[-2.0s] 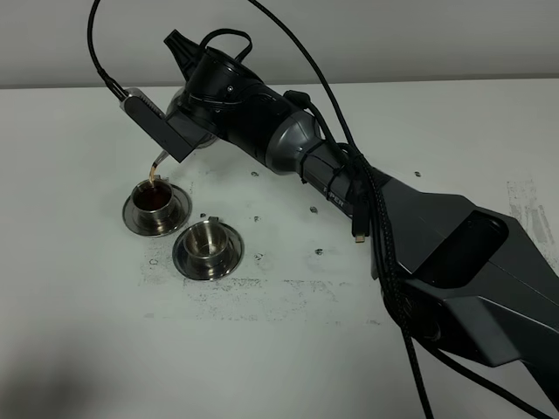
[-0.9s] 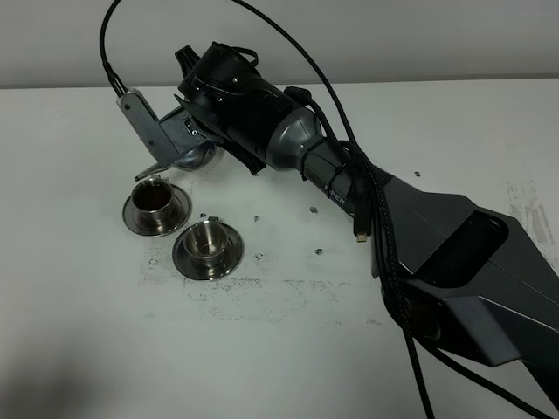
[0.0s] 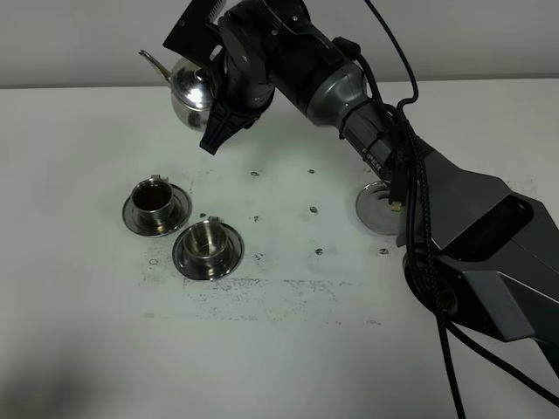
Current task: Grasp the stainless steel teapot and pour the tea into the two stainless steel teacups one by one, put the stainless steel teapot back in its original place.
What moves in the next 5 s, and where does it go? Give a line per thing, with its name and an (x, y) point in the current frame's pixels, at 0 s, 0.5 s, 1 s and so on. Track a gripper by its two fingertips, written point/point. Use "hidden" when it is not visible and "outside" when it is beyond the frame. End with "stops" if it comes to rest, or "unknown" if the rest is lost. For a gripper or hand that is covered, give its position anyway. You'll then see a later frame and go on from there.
stainless steel teapot: (197, 94) (213, 140) (213, 139) (214, 132) (212, 121) (206, 120) (236, 142) (265, 154) (299, 166) (312, 182) (315, 207)
black robot gripper: (231, 107)/(236, 100) (246, 156)/(250, 148) (246, 155)/(251, 147) (248, 149)/(253, 142) (247, 140)/(251, 132) (241, 141)/(246, 133) (272, 163)/(276, 155) (304, 174)/(308, 166) (336, 186)/(340, 179) (349, 201)/(353, 193) (350, 221)/(354, 213)

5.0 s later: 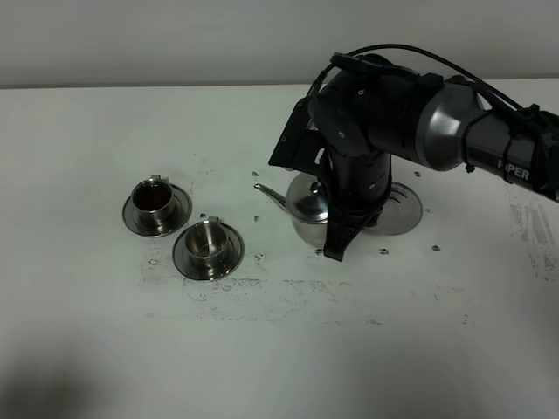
stainless steel teapot: (315, 207) (290, 223) (276, 238) (272, 229) (265, 219) (260, 211) (254, 215) (251, 213) (249, 211) (248, 209) (248, 207)
black robot gripper: (350, 221)/(354, 213) (325, 232)/(328, 224) (313, 241)/(313, 232) (307, 227)/(308, 218) (299, 213)/(299, 204) (294, 202)/(293, 193) (289, 203)/(287, 194) (287, 197)/(284, 189) (285, 193)/(281, 185) (285, 187)/(280, 180) (284, 184)/(280, 176)

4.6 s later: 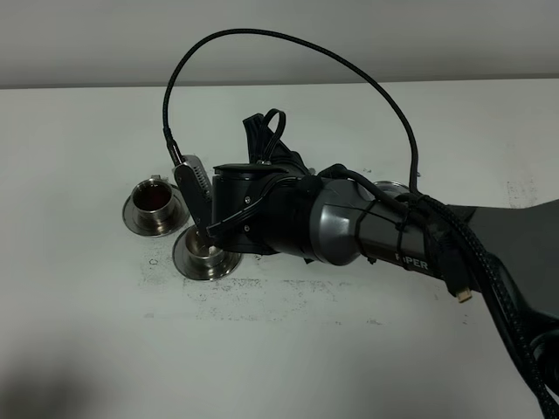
black robot gripper: (285, 186)/(280, 178) (284, 183)/(279, 176) (284, 181)/(278, 173) (283, 179)/(278, 172) (282, 177)/(277, 170) (281, 175)/(276, 168) (281, 173)/(276, 166) stops

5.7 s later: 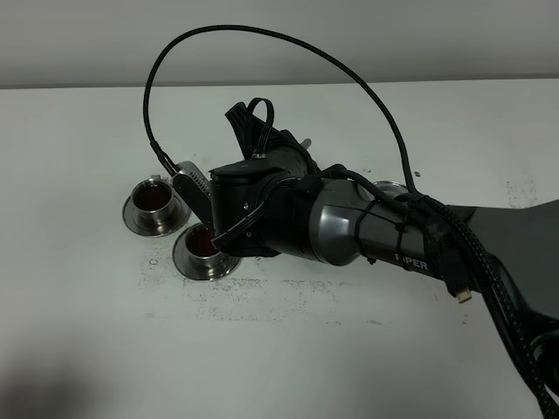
stainless steel teapot: (243, 201) (243, 201) (245, 202) (248, 184) (256, 189) (265, 217) (274, 238) (278, 202) (361, 154) (391, 165) (389, 186)
black robot gripper: (279, 170)/(274, 163) (279, 170)/(274, 163) (282, 175)/(276, 168) (286, 167)/(282, 159) (295, 191)/(296, 182) (302, 229)/(306, 220) (309, 252)/(314, 244) (312, 220)/(317, 212) (386, 192)/(393, 186) (414, 205)/(422, 200) (409, 226)/(417, 221)

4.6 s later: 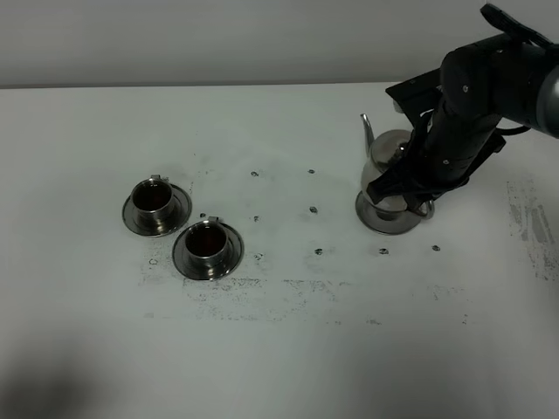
stainless steel teapot: (393, 170) (388, 189) stops
black robot gripper: (416, 210)/(424, 205) (408, 229)/(416, 224) (401, 227)/(422, 218) (397, 220)/(433, 208) (431, 206)/(465, 197) (507, 215)/(542, 214) outside outside outside outside outside

